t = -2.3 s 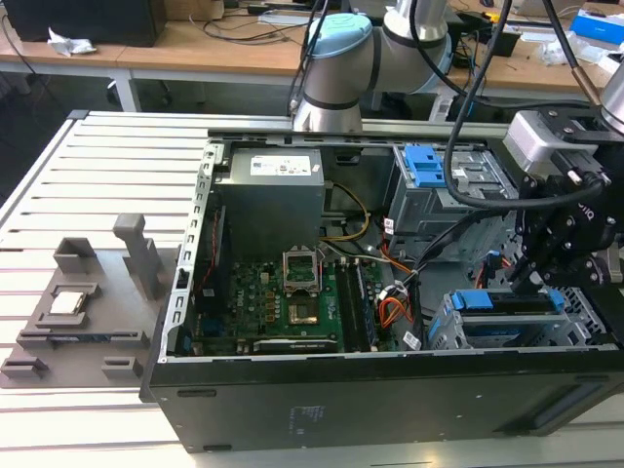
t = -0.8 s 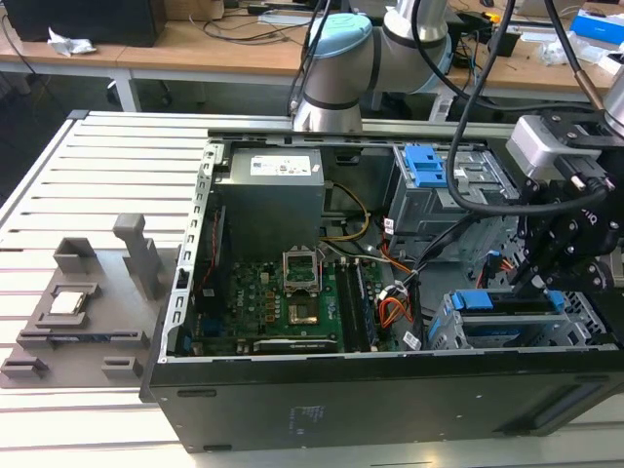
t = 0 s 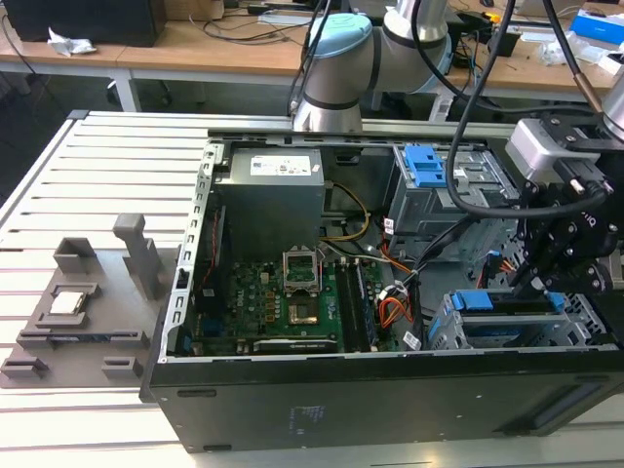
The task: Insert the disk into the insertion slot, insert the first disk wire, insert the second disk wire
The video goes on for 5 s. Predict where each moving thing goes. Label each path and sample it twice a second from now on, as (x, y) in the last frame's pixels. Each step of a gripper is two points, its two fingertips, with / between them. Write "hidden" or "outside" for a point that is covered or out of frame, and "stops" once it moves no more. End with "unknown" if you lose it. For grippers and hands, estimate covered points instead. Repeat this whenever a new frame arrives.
gripper: (522, 289)/(525, 294) (521, 292)/(524, 297) (522, 292)/(525, 298) (524, 284)/(531, 296) (534, 269)/(540, 280) (547, 259)/(548, 260) (548, 258)/(548, 258) (548, 258)/(548, 258) (548, 256)/(549, 259) (541, 246)/(555, 269) (527, 248)/(540, 270)

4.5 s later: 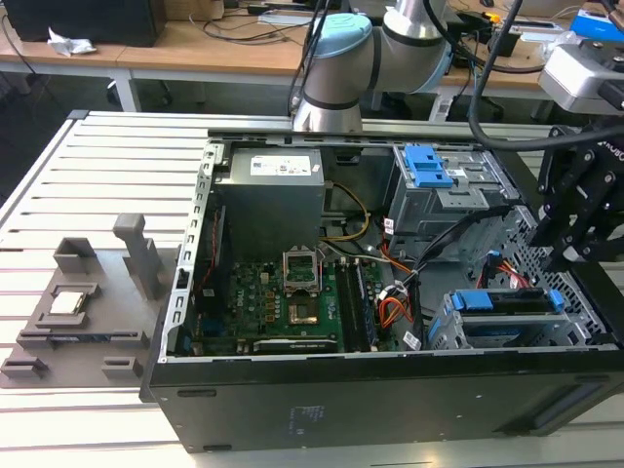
blue-tipped SATA data connector: (492, 260) (492, 260) (492, 261) (493, 262) (493, 263) (493, 265) (494, 267) (496, 276) (498, 284) (500, 284) (499, 276)
gripper: (541, 246)/(555, 269) (527, 248)/(540, 270) (505, 247)/(516, 267) (495, 251)/(506, 270) (497, 260)/(509, 278) (501, 267)/(513, 286) (503, 271)/(515, 290) (508, 279)/(509, 282) (510, 283)/(510, 284) (515, 295)/(516, 296) (510, 286)/(510, 286)

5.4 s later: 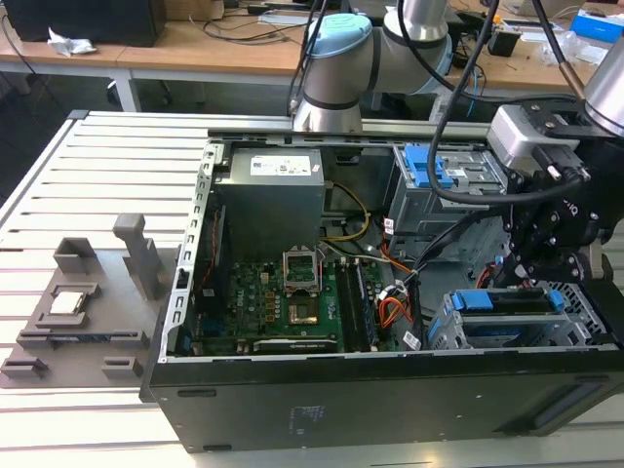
blue-tipped SATA data connector: (497, 268) (497, 269) (497, 270) (496, 271) (494, 272) (493, 274) (492, 276) (492, 280) (494, 286) (497, 290) (501, 290)
gripper: (508, 282)/(509, 282) (513, 277)/(513, 277) (510, 270)/(516, 282) (504, 265)/(510, 277) (503, 274)/(510, 285) (502, 277)/(508, 288) (500, 280)/(507, 292) (502, 284)/(505, 288) (503, 285)/(505, 290) (504, 287)/(506, 292) (509, 288)/(511, 292)

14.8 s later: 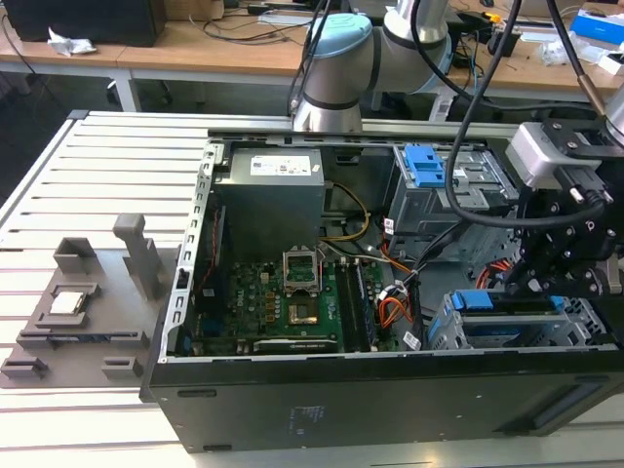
gripper: (517, 284)/(523, 295) (521, 279)/(527, 290) (523, 273)/(529, 284) (519, 269)/(524, 280) (518, 274)/(524, 285) (510, 272)/(516, 282) (509, 279)/(515, 289) (511, 282)/(513, 286) (514, 289)/(516, 293) (514, 291)/(516, 295) (512, 285)/(514, 289)

